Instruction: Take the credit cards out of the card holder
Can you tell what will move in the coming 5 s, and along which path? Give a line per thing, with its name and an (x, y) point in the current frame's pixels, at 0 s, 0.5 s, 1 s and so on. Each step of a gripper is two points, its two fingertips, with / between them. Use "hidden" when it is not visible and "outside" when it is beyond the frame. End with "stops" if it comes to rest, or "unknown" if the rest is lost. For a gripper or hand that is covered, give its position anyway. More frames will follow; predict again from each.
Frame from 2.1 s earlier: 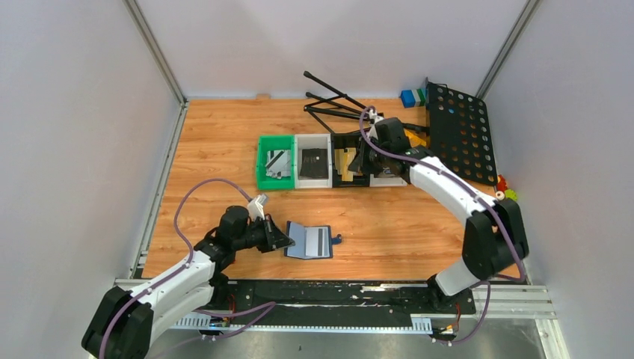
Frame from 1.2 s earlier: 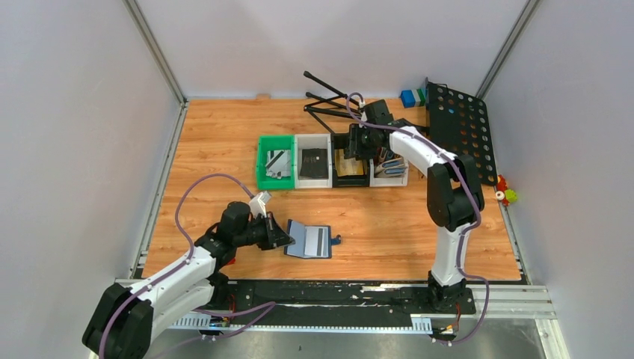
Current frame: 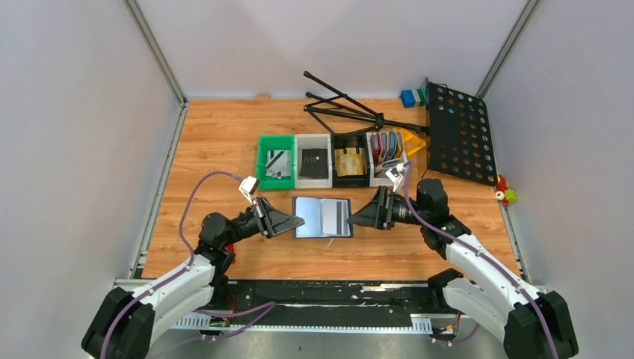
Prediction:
blue card holder: (323, 217) (323, 215) (323, 216) (322, 216) (322, 217) (324, 220) (324, 223) (319, 224) (315, 223) (314, 225) (311, 227)
silver card with magnetic stripe: (335, 217) (335, 215) (334, 216) (334, 216) (333, 217) (335, 220) (334, 221) (329, 221) (325, 221) (322, 223) (318, 225)
robot's left gripper: (303, 219)/(303, 219) (302, 218)/(302, 218) (302, 218)/(302, 218) (301, 219)/(301, 219) (302, 220)/(302, 220) (298, 224)/(301, 222) (297, 225)/(299, 225) (311, 229)/(313, 229) stops
robot's right gripper: (348, 219)/(356, 221) (343, 219)/(345, 219) (343, 218)/(343, 218) (338, 225)/(339, 226) (337, 224)/(338, 225) (338, 227)/(338, 227) (338, 229)/(338, 230) (331, 231)/(331, 231) (328, 228)/(328, 228) (328, 230)/(328, 230) (323, 233)/(323, 233)

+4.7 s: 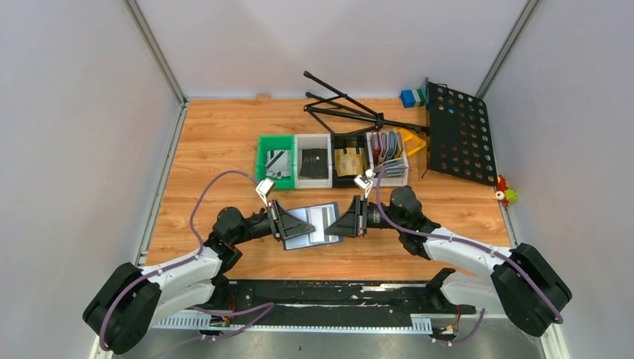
blue card holder: (312, 226) (310, 228) (309, 228) (311, 227) (322, 223) (332, 225) (334, 227) (335, 226) (334, 226) (334, 224) (330, 219)
silver card with magnetic stripe: (319, 224) (317, 226) (315, 226) (314, 226) (310, 226) (301, 209) (291, 188) (282, 168) stops
robot's left gripper: (314, 228)/(314, 227) (313, 229)/(313, 228) (310, 228)/(310, 228) (308, 228)/(308, 228) (305, 229)/(305, 229) (299, 216)/(299, 216) (276, 180)/(276, 180) (273, 167)/(273, 167) (282, 164)/(282, 164) (266, 156)/(276, 156) (274, 199)/(289, 198)
robot's right gripper: (325, 232)/(325, 232) (323, 232)/(323, 232) (323, 231)/(323, 231) (326, 230)/(326, 230) (335, 227)/(335, 227) (345, 231)/(345, 231) (344, 228)/(345, 228) (345, 229)/(346, 230) (346, 228)/(347, 228) (345, 228)/(345, 228) (341, 220)/(341, 220)

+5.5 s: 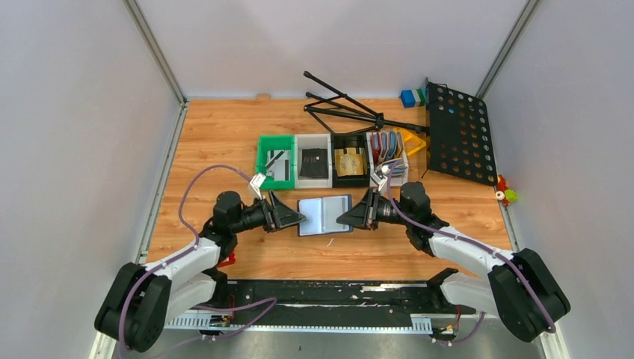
blue card holder: (325, 215) (322, 217) (321, 219) (321, 221) (322, 225) (318, 231) (315, 235) (314, 235) (312, 237) (318, 236) (322, 233)
robot's left gripper: (298, 222)/(305, 217) (310, 218)/(310, 218) (308, 219)/(308, 219) (311, 223)/(311, 223) (314, 226)/(314, 226) (314, 232)/(316, 232) (309, 235)/(318, 233) (301, 232)/(314, 230) (301, 236)/(312, 235) (298, 236)/(306, 236) (289, 240)/(303, 238)
robot's right gripper: (337, 219)/(337, 220) (336, 223)/(338, 225) (340, 224)/(341, 224) (336, 228)/(337, 229) (329, 232)/(330, 232) (327, 238)/(328, 237) (324, 240)/(325, 240) (324, 240)/(325, 240) (319, 242)/(320, 242) (329, 241)/(330, 241) (331, 239)/(332, 239)

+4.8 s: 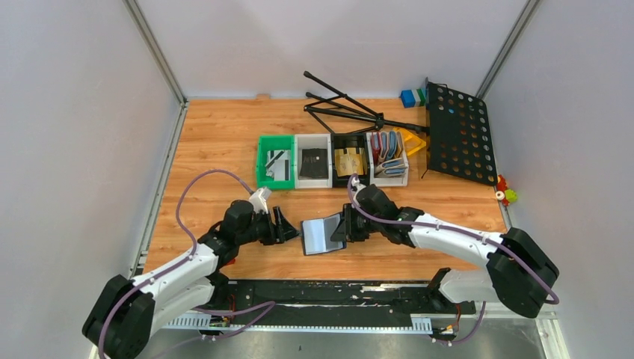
black card: (334, 232) (330, 231) (329, 230) (329, 228) (330, 229) (330, 230) (328, 231) (325, 232) (321, 234) stops
robot's left gripper: (289, 235)/(301, 234) (293, 240)/(306, 238) (303, 237)/(306, 236) (304, 232)/(304, 232) (304, 233)/(304, 233) (304, 233)/(304, 233) (304, 234)/(304, 234) (305, 234)/(305, 234) (306, 236)/(307, 236) stops
robot's right gripper: (332, 239)/(333, 239) (329, 237)/(330, 237) (327, 236)/(327, 236) (330, 234)/(334, 235) (337, 232)/(341, 233) (340, 233)/(343, 233) (340, 234)/(341, 234) (335, 237)/(337, 237) (328, 238)/(334, 238) (320, 238)/(327, 238) (315, 236)/(322, 236)

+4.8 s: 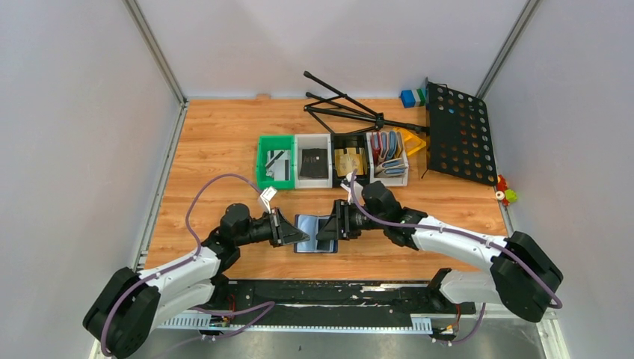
blue card holder: (316, 234) (315, 233) (315, 231) (323, 228) (327, 226) (329, 225) (330, 227) (330, 228) stops
robot's right gripper: (317, 237)/(324, 237) (314, 236)/(318, 235) (313, 234)/(321, 233) (314, 230)/(327, 228) (323, 226)/(333, 226) (338, 228)/(340, 228) (341, 229)/(342, 230) (339, 231)/(340, 231) (338, 232)/(339, 232) (337, 231)/(339, 232) (350, 223)/(361, 222)

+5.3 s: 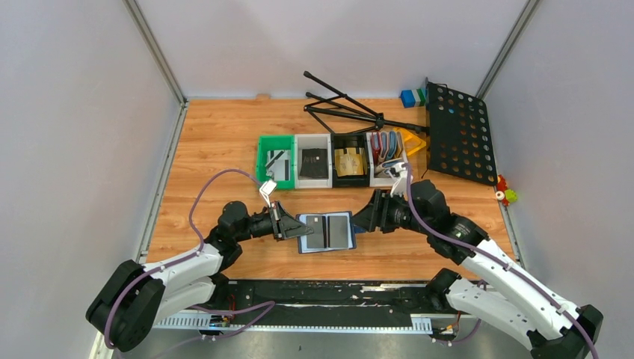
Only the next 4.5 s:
black card: (315, 232) (316, 230) (316, 228) (316, 228) (319, 228) (326, 228) (328, 227) (325, 227) stops
robot's right gripper: (351, 220)/(361, 219) (331, 228)/(336, 227) (326, 227)/(328, 227) (325, 228)/(326, 228) (326, 229)/(326, 229) (336, 227)/(336, 227) (334, 227)/(335, 227) (331, 224)/(333, 225) (329, 225)/(330, 225) (326, 227)/(326, 227)

